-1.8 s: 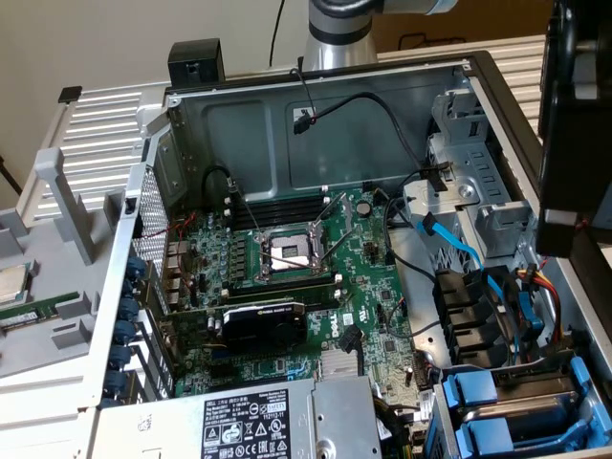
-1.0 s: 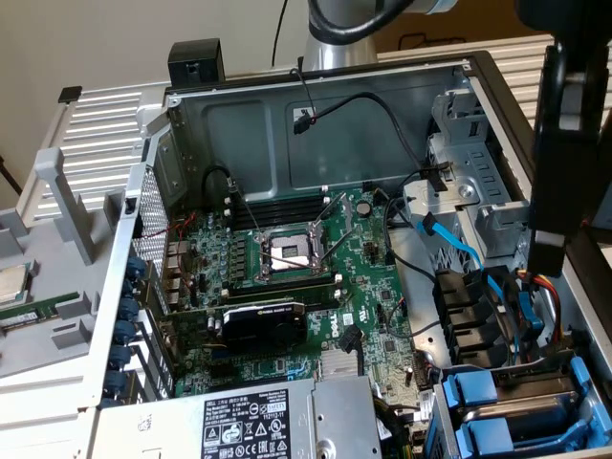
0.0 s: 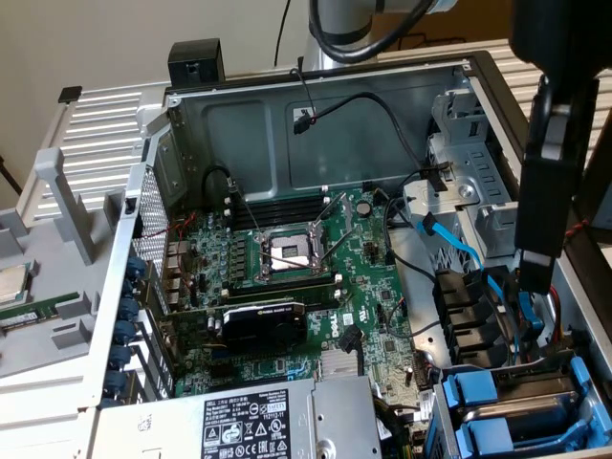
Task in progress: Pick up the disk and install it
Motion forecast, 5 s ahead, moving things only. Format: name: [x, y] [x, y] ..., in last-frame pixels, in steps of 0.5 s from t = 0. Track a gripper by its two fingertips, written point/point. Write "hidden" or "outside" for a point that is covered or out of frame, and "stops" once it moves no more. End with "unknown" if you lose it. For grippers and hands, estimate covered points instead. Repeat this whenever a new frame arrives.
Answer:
black robot gripper: [534, 290]/[531, 257] [527, 292]/[525, 261] [525, 293]/[525, 263] [528, 295]/[528, 266] [522, 298]/[525, 269] [522, 298]/[526, 270] [525, 296]/[529, 270] [524, 300]/[528, 274] [522, 304]/[527, 277] [521, 307]/[526, 280] [520, 308]/[525, 282]

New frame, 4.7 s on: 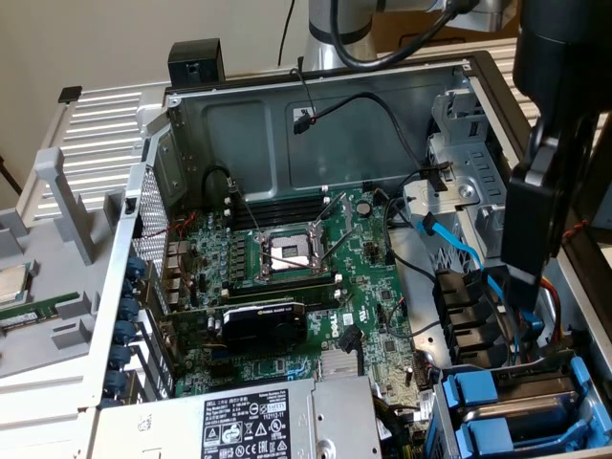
black robot gripper: [520, 308]/[525, 281] [520, 308]/[525, 282] [519, 309]/[525, 284] [519, 309]/[524, 286] [517, 309]/[523, 288] [517, 309]/[523, 289] [519, 307]/[523, 291] stops

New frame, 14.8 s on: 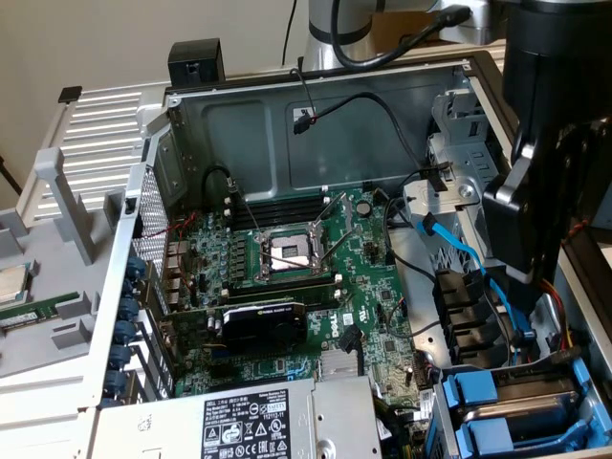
black robot gripper: [519, 308]/[524, 297] [517, 310]/[528, 293] [515, 311]/[532, 288] [514, 311]/[536, 283] [516, 304]/[539, 275] [518, 297]/[541, 268] [521, 286]/[545, 254] [528, 270]/[552, 238] [538, 257]/[561, 223] [545, 253]/[568, 218] [551, 255]/[572, 219]

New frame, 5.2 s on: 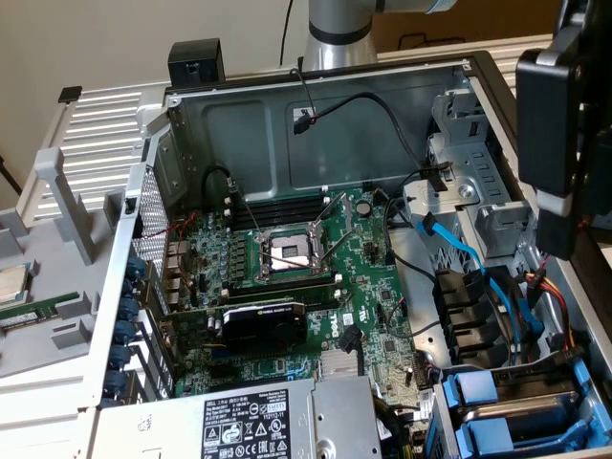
black robot gripper: [553, 255]/[574, 220] [552, 256]/[573, 221] [551, 257]/[572, 221] [551, 258]/[572, 223] [554, 260]/[573, 225] [559, 261]/[576, 225] [562, 267]/[575, 228] [564, 274]/[574, 233] [565, 281]/[573, 240] [564, 284]/[570, 242] [556, 286]/[562, 244]

